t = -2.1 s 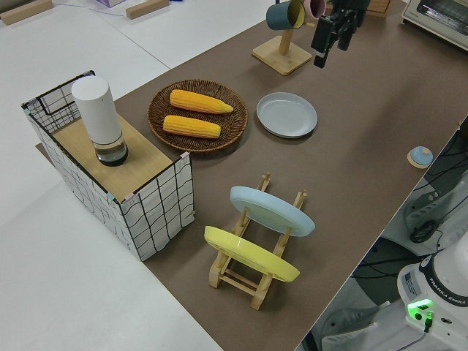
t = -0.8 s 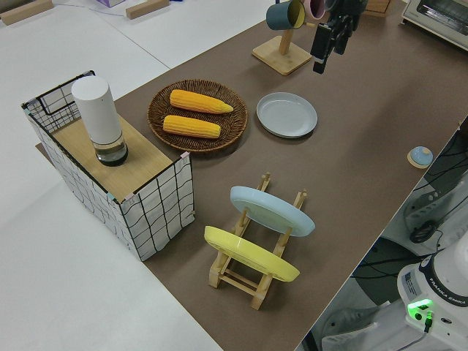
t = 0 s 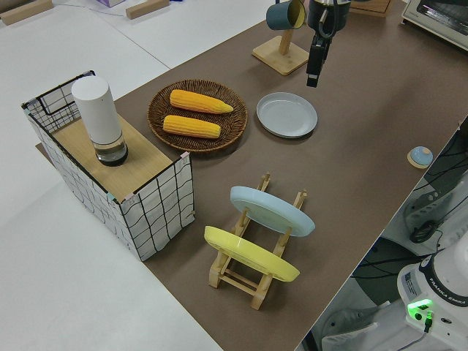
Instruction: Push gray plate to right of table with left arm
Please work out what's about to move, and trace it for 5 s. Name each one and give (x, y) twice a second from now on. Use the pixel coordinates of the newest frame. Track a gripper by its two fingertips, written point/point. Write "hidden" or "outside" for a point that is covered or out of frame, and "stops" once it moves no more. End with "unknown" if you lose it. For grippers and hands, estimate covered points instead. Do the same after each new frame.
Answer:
gray plate: (287, 115) (287, 115) (287, 115) (287, 115) (287, 115) (287, 115) (287, 114) (288, 113) (292, 110) (296, 108) (306, 103)
black robot gripper: (312, 84)/(322, 61) (302, 93)/(308, 70) (297, 112)/(302, 89) (294, 129)/(298, 105) (291, 141)/(295, 117) (289, 147)/(293, 126) (289, 142)/(291, 132) (290, 137)/(292, 133) (294, 134)/(296, 130) (298, 131)/(300, 127) (309, 126)/(310, 122)

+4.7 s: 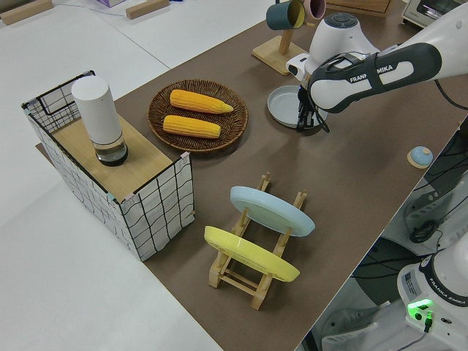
gray plate: (298, 107) (310, 101) (323, 96) (338, 87) (349, 77) (360, 68) (370, 64) (380, 60) (388, 57) stops
black robot gripper: (300, 130)/(301, 127) (314, 123)/(315, 120) (328, 116)/(328, 113) (343, 107)/(344, 103) (355, 97)/(356, 93) (366, 87)/(367, 84) (376, 83)/(376, 79) (385, 79)/(385, 75) (392, 75)/(393, 70) (390, 71)/(389, 61) (387, 67)/(385, 52)

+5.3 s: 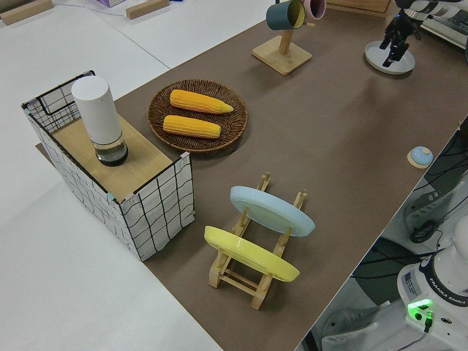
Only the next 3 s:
black robot gripper: (386, 65)/(382, 48) (368, 52)/(371, 37) (350, 40)/(360, 27) (333, 38)/(349, 26) (317, 57)/(341, 42) (307, 74)/(336, 56) (317, 80)/(346, 64)

